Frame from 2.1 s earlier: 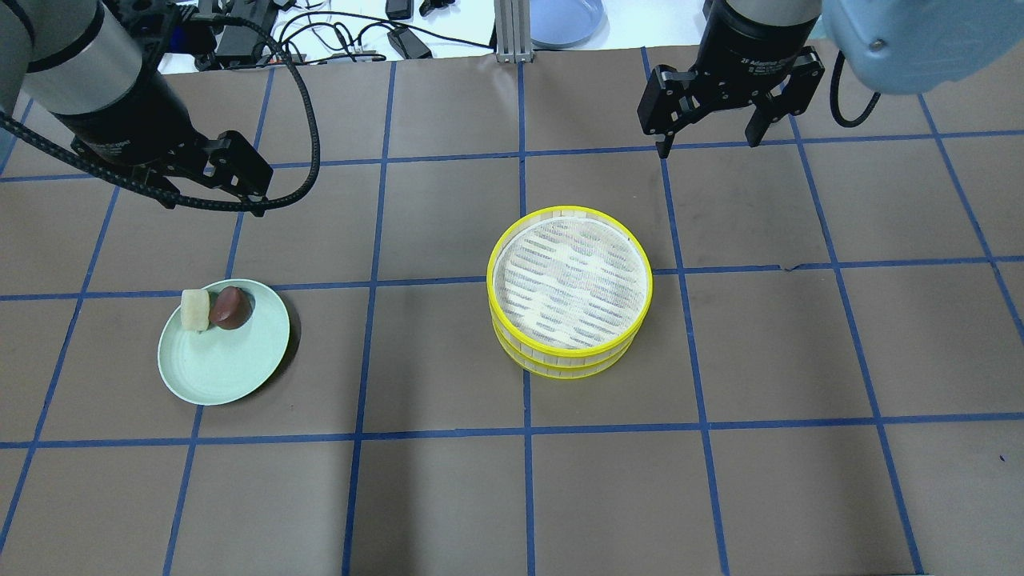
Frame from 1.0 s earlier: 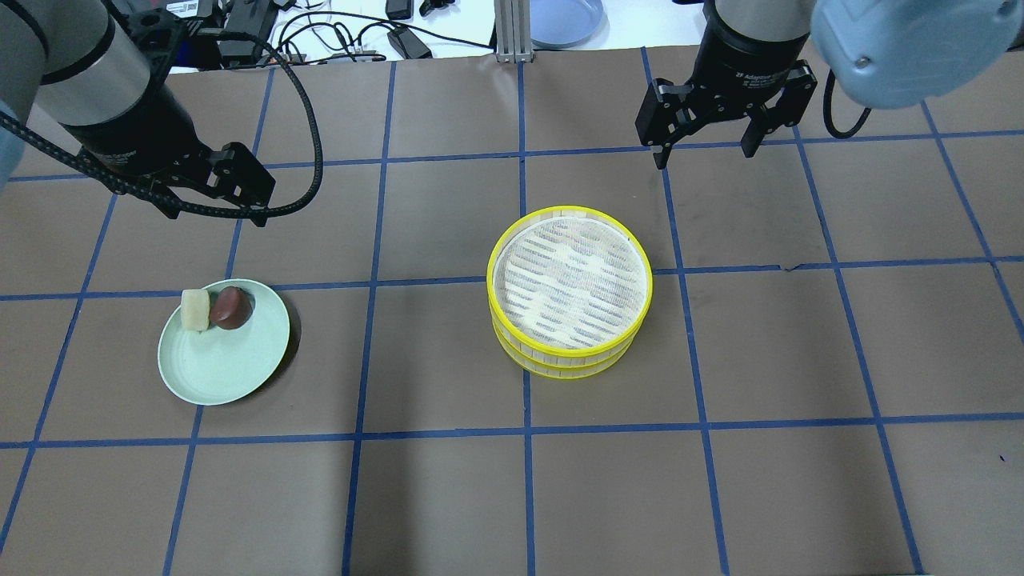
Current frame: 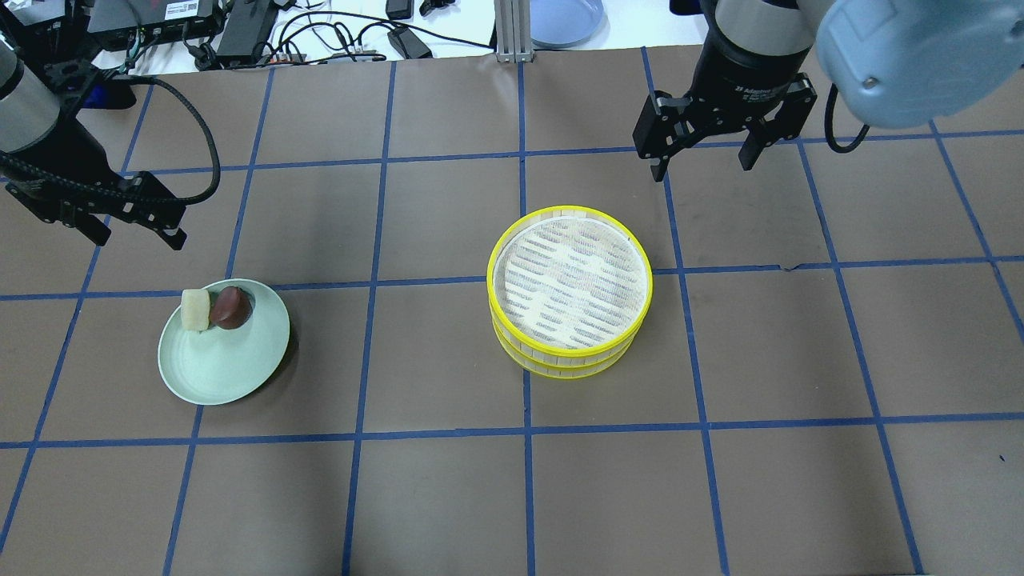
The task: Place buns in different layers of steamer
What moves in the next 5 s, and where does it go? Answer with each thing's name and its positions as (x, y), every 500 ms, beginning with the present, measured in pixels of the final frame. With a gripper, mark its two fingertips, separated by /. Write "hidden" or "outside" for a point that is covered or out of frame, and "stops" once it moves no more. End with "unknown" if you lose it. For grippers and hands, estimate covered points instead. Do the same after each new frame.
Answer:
yellow-rimmed steamer tray: (570, 285) (570, 285) (570, 285) (575, 280) (586, 271) (698, 248) (832, 234) (852, 228) (845, 223) stops
white bun: (195, 309) (195, 309) (195, 309) (195, 309) (195, 309) (197, 304) (219, 270) (332, 231) (471, 233) (556, 253) (568, 258)
robot's left gripper: (111, 243)/(181, 246) (125, 253)/(188, 252) (128, 287)/(184, 284) (148, 313)/(197, 309) (163, 319)/(205, 315) (184, 320)/(187, 320) (206, 284)/(209, 284) (337, 232)/(339, 231) (484, 233)/(486, 232) (563, 270)/(566, 269) (523, 274)/(569, 252)
robot's right gripper: (657, 174)/(737, 165) (627, 237)/(696, 233) (622, 272)/(677, 270) (643, 275)/(657, 275) (661, 265)/(667, 265) (811, 220)/(818, 219) (956, 210)/(964, 209) (958, 204)/(965, 203) (950, 201)/(958, 200) stops

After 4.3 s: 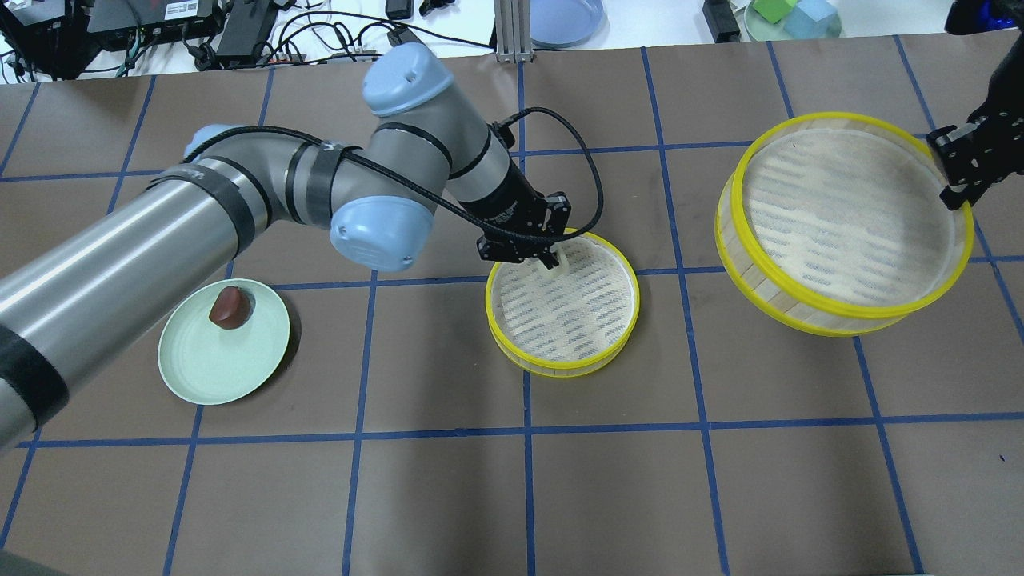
yellow-rimmed steamer tray: (845, 224) (844, 223) (844, 223) (841, 222) (699, 216) (584, 239) (563, 267) (562, 282) stops
white bun: (552, 251) (564, 256) (576, 261) (586, 266) hidden hidden hidden hidden hidden hidden hidden
brown bun: (230, 307) (230, 307) (230, 307) (230, 307) (230, 307) (230, 307) (230, 307) (230, 304) (230, 288) (254, 248) (336, 226)
robot's left gripper: (550, 263)/(552, 262) (550, 276)/(580, 260) (441, 235)/(498, 211) (305, 225)/(366, 213) (198, 264)/(256, 266) (184, 305)/(235, 308) (203, 308)/(248, 312) (218, 314)/(246, 318) (227, 297)/(235, 297) (237, 249)/(245, 247) (343, 230)/(349, 228)
robot's right gripper: (951, 202)/(959, 201) (949, 202)/(956, 201) (949, 202)/(956, 201) (947, 202)/(954, 201) (806, 197)/(813, 197) (666, 229)/(672, 229) (638, 253)/(644, 253) (640, 262)/(645, 261) (636, 261)/(641, 260) (636, 261)/(641, 260) (623, 235)/(678, 222)

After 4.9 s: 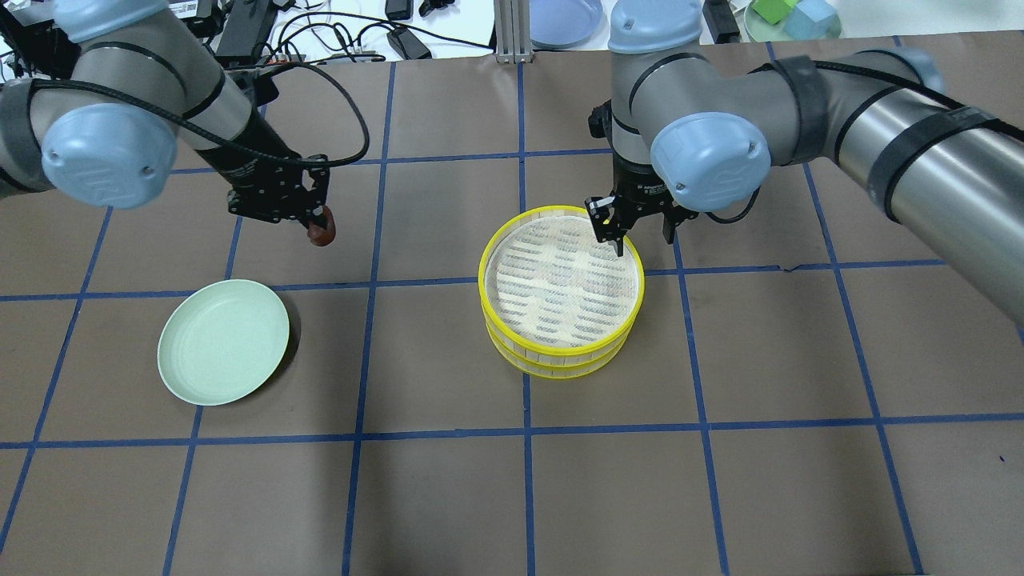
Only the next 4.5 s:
brown bun: (320, 226) (406, 229) (491, 232) (565, 241) (592, 273) (613, 298) stops
robot's left gripper: (319, 231)/(325, 228) (442, 239)/(447, 236) (533, 251)/(538, 247) (539, 254)/(570, 229) (519, 254)/(573, 213) (427, 217)/(492, 195) (262, 170)/(340, 170) (170, 190)/(256, 199) (168, 200)/(255, 208) (172, 208)/(258, 217)
robot's right gripper: (623, 248)/(666, 237) (672, 165)/(750, 155) (724, 132)/(808, 125) (749, 124)/(835, 118) (747, 126)/(833, 120) (744, 130)/(830, 124) (740, 134)/(825, 128) (740, 134)/(825, 127) (739, 147)/(823, 141) (746, 146)/(831, 139)

